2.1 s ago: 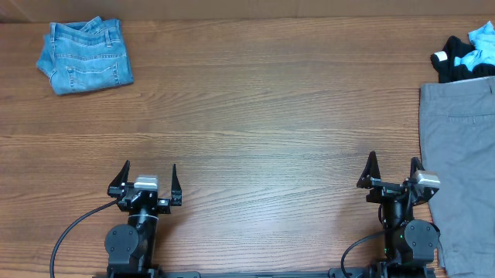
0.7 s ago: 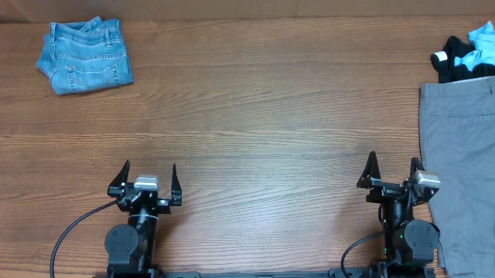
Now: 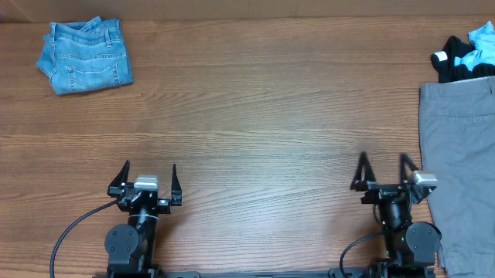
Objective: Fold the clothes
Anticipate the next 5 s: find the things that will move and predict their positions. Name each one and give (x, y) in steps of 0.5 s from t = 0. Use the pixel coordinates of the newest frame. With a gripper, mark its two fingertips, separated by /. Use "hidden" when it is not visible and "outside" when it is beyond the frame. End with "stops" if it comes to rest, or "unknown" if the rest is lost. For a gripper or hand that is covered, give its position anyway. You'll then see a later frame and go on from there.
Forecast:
robot's right gripper: (363, 153)/(401, 154) (343, 165)/(360, 156) (363, 147)/(388, 137) (399, 64)/(439, 83) (404, 63)/(445, 73) (414, 93)/(452, 97) (415, 101)/(447, 102) (426, 104)/(432, 104) (434, 100)/(434, 100) (448, 80)/(450, 81) (439, 88)/(443, 89)

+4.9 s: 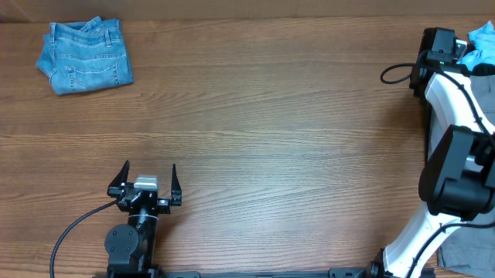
grey shorts: (467, 171) (466, 174) (466, 175) (466, 175) (467, 175) (462, 170) (449, 159) (340, 127) (285, 131) stops
robot's right gripper: (441, 86)/(444, 87) (432, 93)/(441, 96) (418, 94)/(439, 100) (428, 96)/(446, 102) (439, 100)/(440, 100) (454, 80)/(455, 81) (416, 42)/(418, 43) (248, 67)/(250, 67) (197, 107)/(214, 105) (301, 84)/(339, 91) (334, 96)/(367, 115)

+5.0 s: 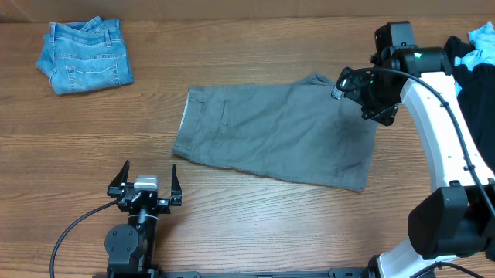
grey shorts: (285, 133) (285, 133) (285, 133) (285, 133) (285, 133) (285, 133) (285, 133) (285, 133) (278, 131) (247, 126) (234, 124)
robot's left gripper: (130, 162)/(173, 165) (130, 162)/(173, 165) (131, 162)/(174, 165) (157, 156)/(196, 170) (155, 125)/(194, 134) (168, 117)/(202, 115) (172, 126)/(203, 123) (180, 128)/(210, 129) (191, 127)/(192, 127) (157, 140)/(157, 140) (144, 146)/(144, 145)
robot's right gripper: (334, 96)/(367, 115) (330, 106)/(358, 131) (330, 105)/(358, 130) (330, 105)/(357, 130) (330, 105)/(357, 130) (329, 104)/(357, 129) (325, 103)/(353, 127) (325, 103)/(353, 127) (325, 103)/(353, 127) (316, 100)/(341, 120) (296, 115)/(299, 117)

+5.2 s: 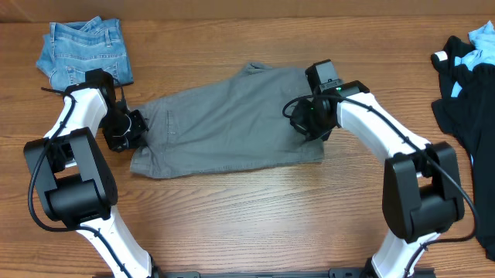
grey shorts: (234, 124) (234, 124) (235, 125) (232, 126) (223, 126) (233, 125) (254, 124) (260, 124) (264, 124) (267, 123) (269, 122)
robot's left gripper: (144, 146)/(144, 145) (144, 145)/(144, 145) (144, 145)/(144, 145) (144, 146)/(144, 146) (130, 135)/(130, 135) (180, 122)/(180, 121) (236, 108)/(236, 108) (260, 100)/(261, 100) (276, 110)/(277, 110) (281, 124)/(300, 130) (254, 127)/(280, 131)
robot's right gripper: (297, 128)/(299, 129) (311, 139)/(312, 140) (314, 151)/(314, 151) (328, 154)/(329, 154) (303, 101)/(326, 120) (295, 109)/(317, 125) (295, 111)/(317, 127) (302, 108)/(323, 125) (309, 106)/(329, 123) (309, 108)/(329, 125) (337, 107)/(356, 126)

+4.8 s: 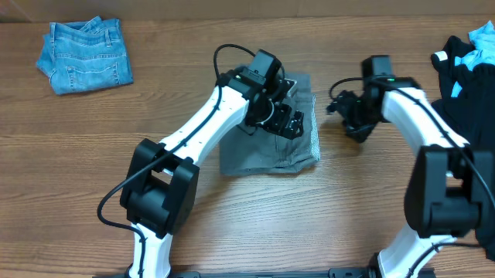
grey shorts: (268, 123) (269, 122) (269, 122) (269, 122) (269, 122) (269, 123) (271, 124) (273, 124) (275, 124) (276, 124) (253, 110)
robot's left gripper: (271, 123)/(301, 132) (242, 135)/(242, 135) (250, 151)/(250, 151) (248, 154)/(251, 154) (247, 153)/(251, 153) (247, 154)/(252, 154) (237, 153)/(238, 153) (198, 137)/(229, 130) (214, 138)/(242, 130) (236, 132)/(252, 128) (244, 130)/(244, 130)
robot's right gripper: (328, 114)/(346, 133) (312, 95)/(322, 101) (300, 103)/(304, 106) (327, 117)/(327, 117) (305, 128)/(307, 129) (307, 156)/(309, 157) (326, 160)/(326, 160) (302, 93)/(330, 112) stops

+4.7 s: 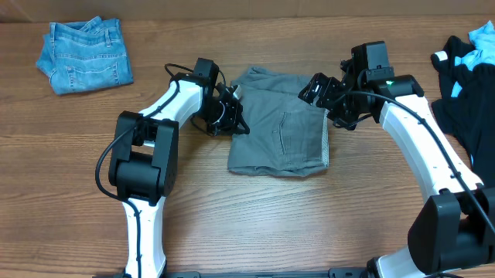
grey shorts: (278, 123) (230, 100) (180, 72) (148, 55) (129, 51) (116, 51) (106, 53) (97, 59) stops
robot's left gripper: (247, 131)/(248, 131) (220, 117)/(221, 117) (145, 75)/(145, 75) (122, 48)/(122, 48) (93, 48)/(94, 48) (86, 43)/(87, 43) (61, 47)/(62, 46) (11, 46)/(55, 39) (31, 57)/(68, 50) (63, 47)/(103, 35) (60, 65)/(107, 49)
robot's right gripper: (300, 96)/(328, 115) (301, 96)/(329, 115) (301, 95)/(329, 113) (301, 94)/(329, 112) (301, 94)/(329, 112) (301, 94)/(329, 112) (301, 94)/(329, 112) (300, 93)/(327, 112) (299, 94)/(326, 113) (299, 100)/(330, 117) (293, 128)/(331, 140)

